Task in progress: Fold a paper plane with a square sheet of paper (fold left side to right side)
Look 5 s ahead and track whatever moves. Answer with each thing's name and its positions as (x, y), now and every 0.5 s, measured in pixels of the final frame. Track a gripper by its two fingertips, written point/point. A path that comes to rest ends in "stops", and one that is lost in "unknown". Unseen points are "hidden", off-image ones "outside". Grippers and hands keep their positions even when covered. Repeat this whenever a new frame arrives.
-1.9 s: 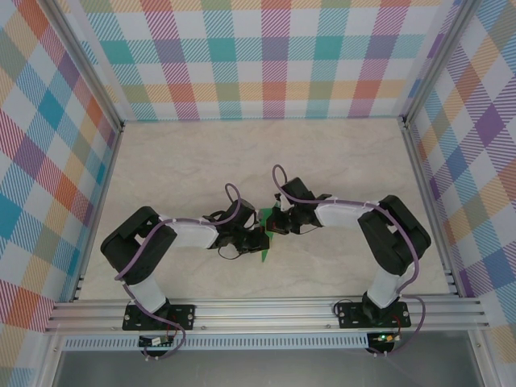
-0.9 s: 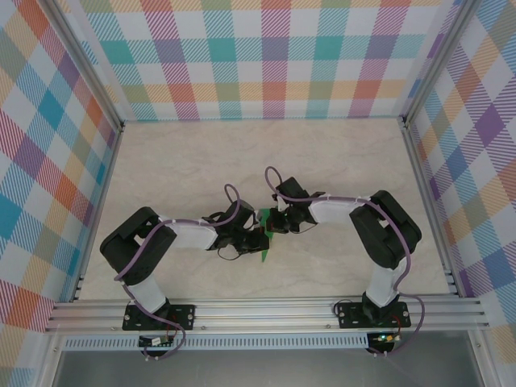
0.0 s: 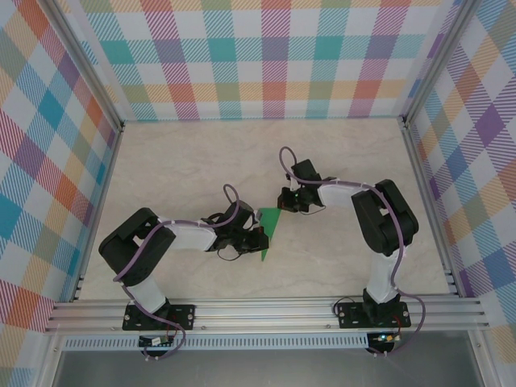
green paper plane: (268, 229) (268, 228) (266, 230) (264, 233) (264, 233) (264, 233) (266, 232) (267, 231) (269, 233) (273, 237) (274, 238)
robot's left gripper: (268, 247)/(268, 247) (267, 247)/(267, 247) (266, 248)/(266, 248) (262, 254)/(262, 254) (255, 264)/(256, 264) (246, 268)/(246, 268) (216, 237)/(227, 235) (207, 231)/(223, 228) (201, 231)/(218, 227) (200, 230)/(217, 226) (196, 229)/(221, 224)
robot's right gripper: (280, 206)/(280, 206) (287, 196)/(287, 196) (269, 221)/(269, 221) (271, 220)/(271, 220) (271, 220)/(271, 220) (270, 219)/(272, 219) (270, 206)/(288, 208) (269, 230)/(280, 231) (263, 221)/(263, 221) (287, 234)/(296, 236) (273, 244)/(288, 245)

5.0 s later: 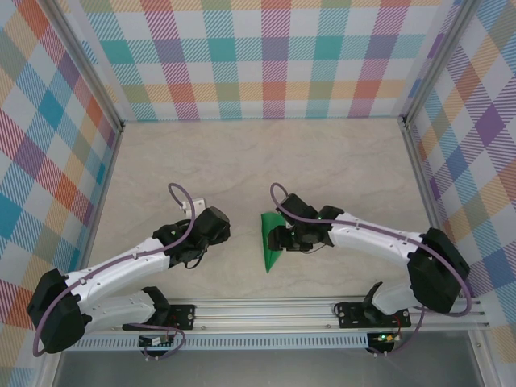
green paper plane: (274, 238) (274, 238) (272, 238) (272, 238) (273, 237) (275, 231) (276, 226) (280, 193) (280, 186) stops
robot's right gripper: (273, 244)/(288, 244) (263, 246)/(276, 246) (265, 248)/(275, 248) (263, 246)/(276, 246) (264, 250)/(276, 250) (266, 253)/(275, 252) (270, 241)/(270, 241) (280, 198)/(280, 198) (277, 197)/(279, 196) (275, 199)/(282, 198) (276, 197)/(290, 195)

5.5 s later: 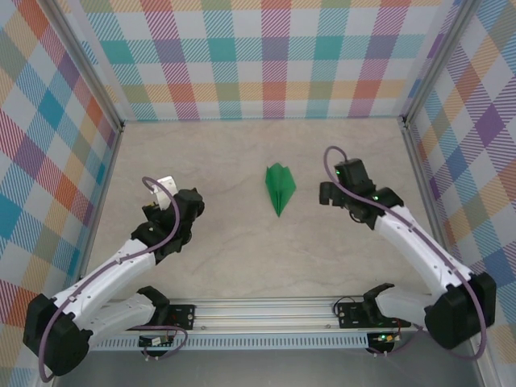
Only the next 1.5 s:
robot's left gripper: (155, 203)/(186, 192) (143, 209)/(172, 200) (148, 201)/(175, 192) (161, 192)/(188, 188)
robot's right gripper: (326, 191)/(357, 191) (362, 210)/(390, 219) (342, 186)/(370, 187) (340, 187)/(366, 187)

